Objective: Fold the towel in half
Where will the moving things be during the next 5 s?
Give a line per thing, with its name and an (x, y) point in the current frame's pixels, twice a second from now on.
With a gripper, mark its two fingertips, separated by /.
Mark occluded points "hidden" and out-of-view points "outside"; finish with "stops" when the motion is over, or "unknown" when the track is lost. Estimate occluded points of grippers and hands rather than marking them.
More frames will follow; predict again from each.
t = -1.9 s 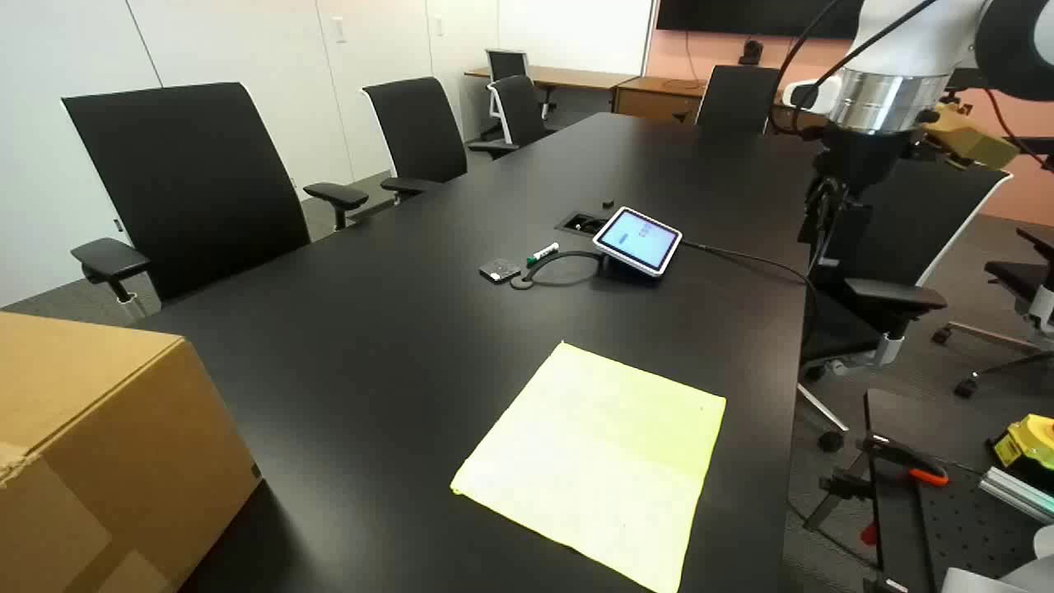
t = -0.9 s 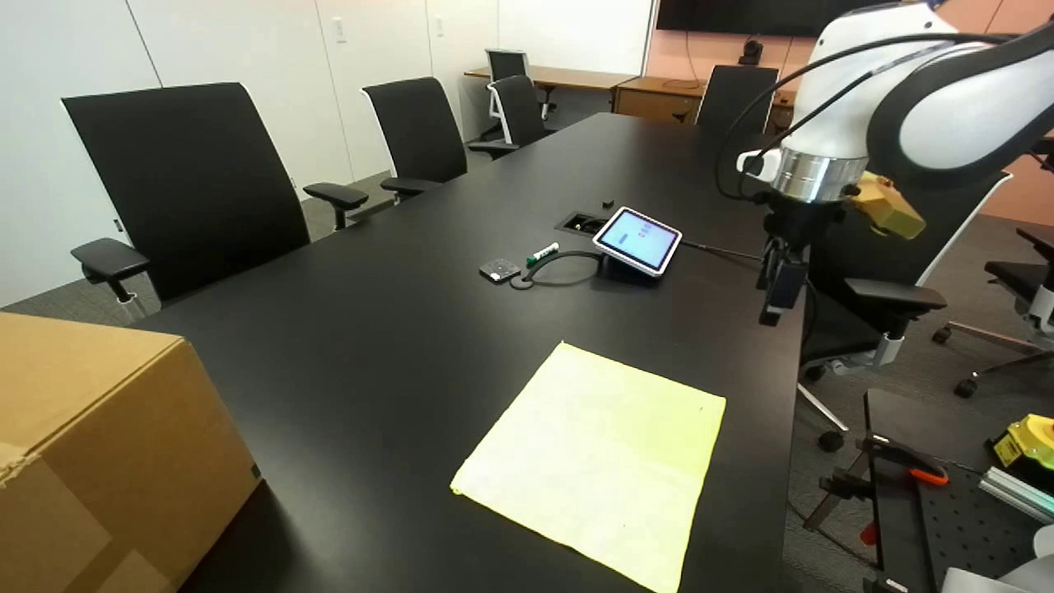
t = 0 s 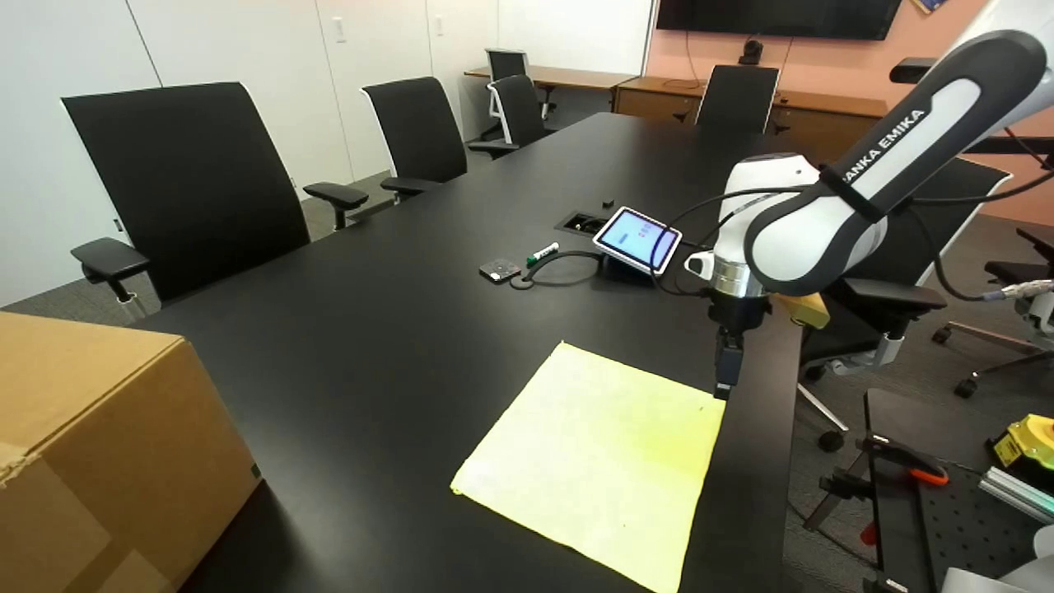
yellow towel: (599, 461) (599, 461) (599, 461) (599, 461) (599, 461) (599, 461) (596, 458) (591, 454) (585, 451) (577, 448) (571, 447)
gripper: (722, 366)/(722, 396) (716, 380)/(714, 410) (705, 387)/(703, 418) (702, 385)/(702, 419) (701, 386)/(701, 420) (693, 400)/(692, 416) (686, 401)/(685, 406) (672, 383)/(671, 387) (648, 351)/(646, 354) (621, 350)/(620, 354) (596, 355)/(594, 359)

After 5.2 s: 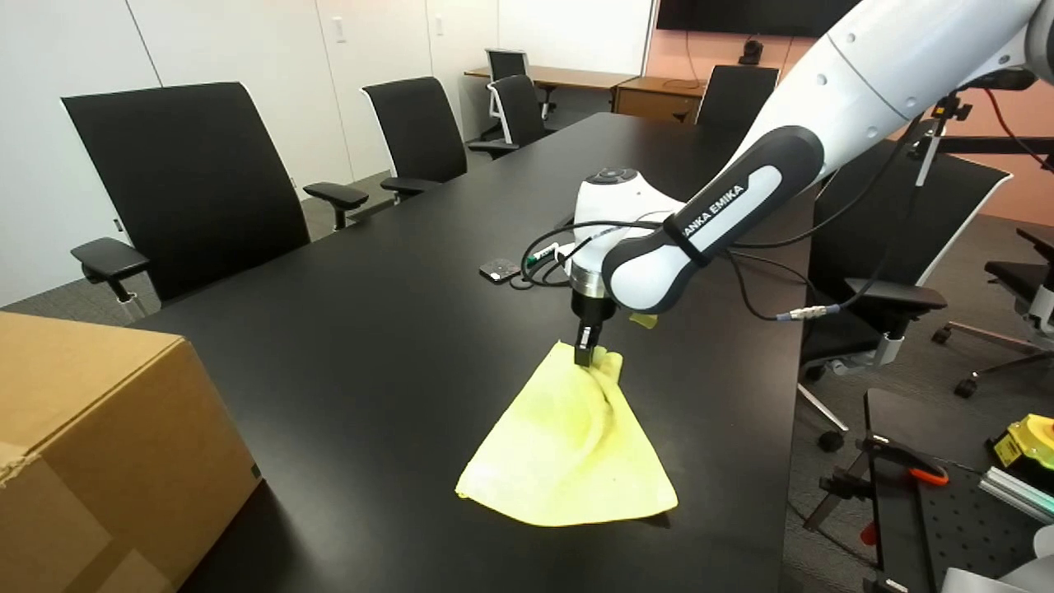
gripper: (588, 358)/(587, 362) (570, 357)/(569, 360) (570, 342)/(561, 362) (579, 329)/(566, 362) (622, 377)/(616, 418) (647, 432)/(644, 482) (645, 440)/(638, 489) (644, 440)/(636, 488) (637, 450)/(632, 477) (641, 463)/(640, 467) (634, 445)/(635, 451)

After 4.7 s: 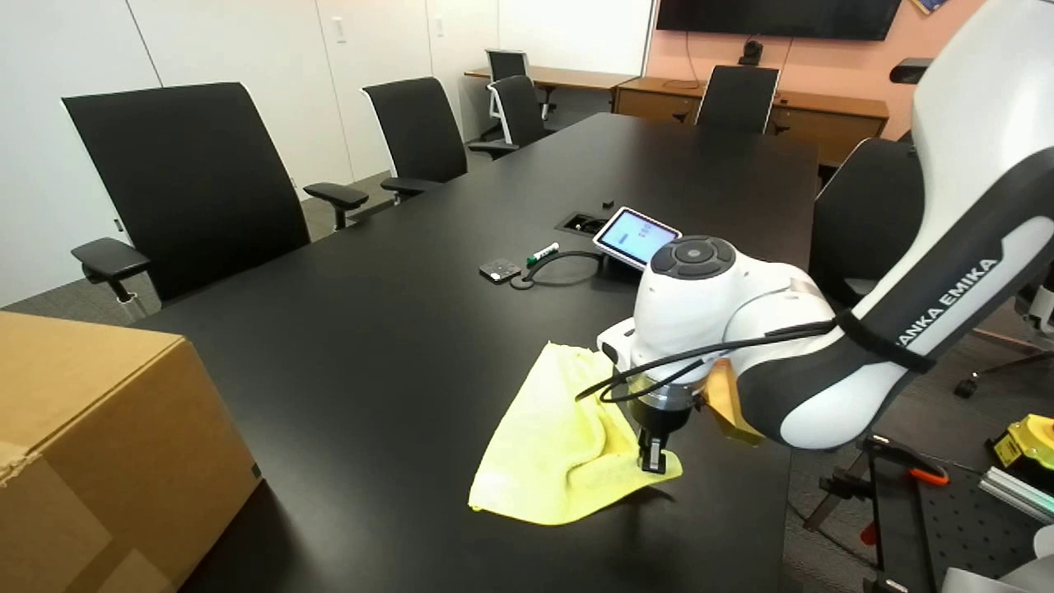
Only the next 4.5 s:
yellow towel: (568, 441) (557, 440) (538, 443) (533, 447) (527, 452) stops
gripper: (644, 458)/(644, 464) (613, 438)/(613, 444) (566, 438)/(566, 444) (534, 462)/(534, 468) (509, 470)/(507, 483) (485, 443)/(474, 488) (499, 434)/(488, 494) (572, 393)/(575, 452) (687, 355)/(699, 414) (787, 357)/(802, 414)

